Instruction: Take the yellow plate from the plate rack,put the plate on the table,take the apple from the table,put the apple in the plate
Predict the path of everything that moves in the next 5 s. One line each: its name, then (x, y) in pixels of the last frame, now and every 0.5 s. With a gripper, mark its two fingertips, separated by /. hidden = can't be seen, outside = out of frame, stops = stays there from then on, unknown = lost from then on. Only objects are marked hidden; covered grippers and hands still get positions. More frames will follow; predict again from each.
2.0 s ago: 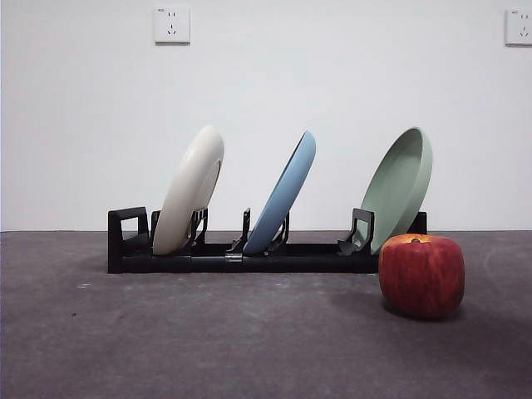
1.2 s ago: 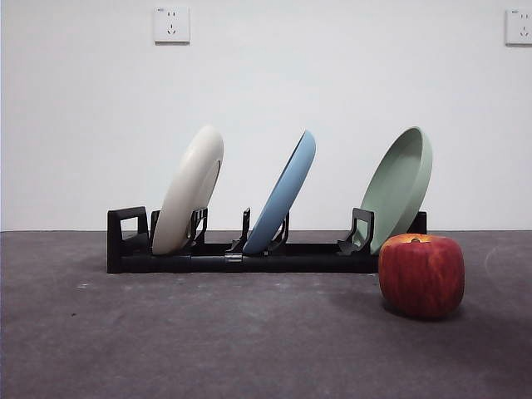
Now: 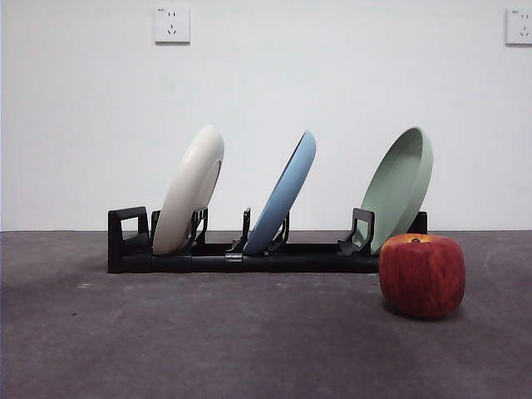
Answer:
pale yellow plate: (189, 190) (189, 190) (189, 190) (189, 190) (189, 190) (189, 190) (192, 174) (191, 106) (161, 26) (100, 7) (129, 45)
left gripper: outside outside (129, 51)/(157, 17) (160, 90)/(189, 63) (187, 132)/(215, 113) (200, 136)/(216, 127) (210, 115)/(214, 114) (211, 93)/(215, 91) outside outside (231, 23)/(236, 25)
right gripper: outside outside (451, 12)/(454, 15) (450, 16)/(453, 19) (442, 12)/(458, 31) (431, 2)/(465, 41) stops

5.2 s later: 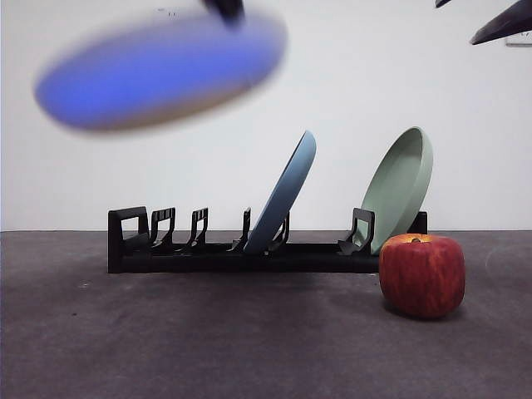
pale yellow plate: (161, 72) (201, 262) (206, 302) stops
red apple: (421, 276) (421, 276) (421, 276) (421, 276) (421, 276) (421, 276) (417, 272) (329, 196) (238, 217) (220, 274) (218, 275)
left gripper: (231, 23)/(236, 25) (277, 251)/(282, 255) (270, 309)/(282, 323) (250, 242)/(280, 262) outside outside outside outside outside outside outside
right gripper: (436, 6)/(471, 42) (436, 6)/(471, 42) (436, 6)/(471, 42) (428, 6)/(471, 48) (405, 32)/(471, 74) (379, 187)/(457, 192) (374, 278)/(445, 263) (292, 205)/(360, 201) (200, 230)/(273, 221) (182, 291)/(256, 272) (173, 291)/(259, 278)

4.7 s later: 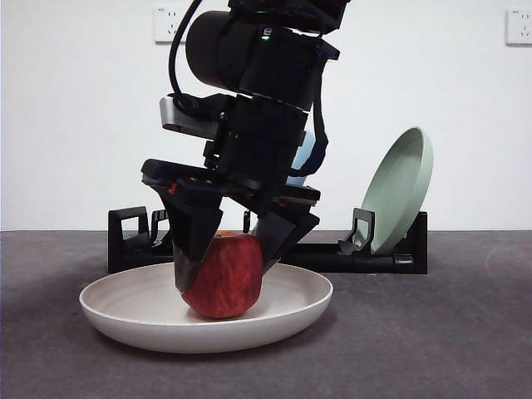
right gripper: (182, 292)/(256, 273) (178, 269)/(265, 261) (217, 151)/(294, 161) outside (469, 7)/(474, 12) (485, 80)/(490, 86) (488, 102)/(493, 109) (490, 116)/(495, 122) stops

